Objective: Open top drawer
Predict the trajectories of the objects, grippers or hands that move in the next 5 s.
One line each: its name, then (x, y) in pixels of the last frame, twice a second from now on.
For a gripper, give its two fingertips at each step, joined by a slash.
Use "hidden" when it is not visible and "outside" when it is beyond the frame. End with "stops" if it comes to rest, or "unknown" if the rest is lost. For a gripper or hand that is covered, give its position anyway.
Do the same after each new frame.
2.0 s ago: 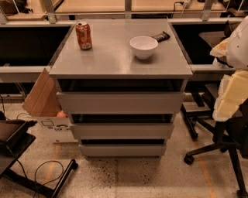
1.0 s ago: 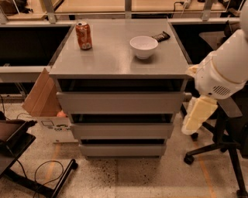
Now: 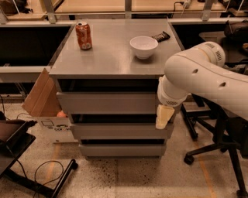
robot gripper with yellow fingers: (160, 128)/(160, 79) (158, 131)/(157, 83) (157, 134)/(154, 86) (156, 133)/(153, 86) (155, 132)/(152, 87) (155, 130)/(151, 87) (154, 127)/(151, 85) (152, 123)/(151, 88) (151, 120)/(150, 92) (150, 117)/(150, 94) (150, 115)/(150, 95)

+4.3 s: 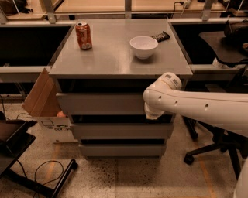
grey top drawer: (121, 97) (121, 98) (121, 98) (121, 98) (121, 98) (121, 98) (121, 98) (121, 99) (121, 100) (121, 100) (120, 103)
robot gripper with yellow fingers: (150, 117)/(150, 94) (150, 116)/(150, 95) (150, 114)/(150, 95) (150, 113)/(150, 96) (150, 116)/(150, 94) (149, 128)/(150, 93) (149, 133)/(150, 92) (152, 131)/(153, 91) (154, 131)/(154, 91) (154, 130)/(154, 93) (154, 124)/(154, 102)

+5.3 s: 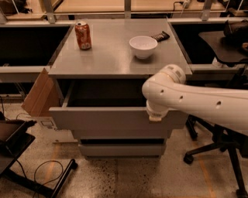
grey top drawer: (120, 105) (120, 107) (120, 108) (120, 108) (120, 108) (120, 108) (120, 108) (120, 108) (120, 108) (120, 110) (120, 116)
robot gripper with yellow fingers: (154, 119)/(154, 109) (154, 122)/(154, 112) (153, 122)/(153, 113) (153, 122)/(153, 113) (154, 122)/(154, 113) (154, 122)/(154, 113) (153, 126)/(154, 110) (152, 134)/(154, 103) (153, 139)/(156, 101) (155, 140)/(158, 110) (159, 140)/(160, 130)

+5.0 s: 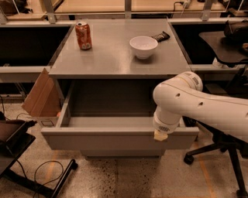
grey top drawer: (120, 116) (120, 120) (120, 122) (120, 122) (120, 122) (120, 122) (120, 122) (120, 122) (120, 122) (120, 124) (120, 130)
robot gripper with yellow fingers: (159, 140)/(160, 130) (160, 147)/(160, 137) (163, 146)/(163, 140) (163, 147)/(163, 140) (165, 149)/(167, 120) (170, 144)/(172, 100) (173, 128)/(174, 105) (168, 119)/(169, 114) (163, 129)/(163, 126) (161, 140)/(162, 138) (162, 146)/(162, 143)

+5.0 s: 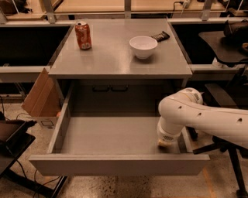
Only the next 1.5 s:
robot gripper with yellow fingers: (162, 146)/(162, 143) (164, 141)/(165, 139) (172, 127)/(173, 124) (192, 109)/(192, 107)

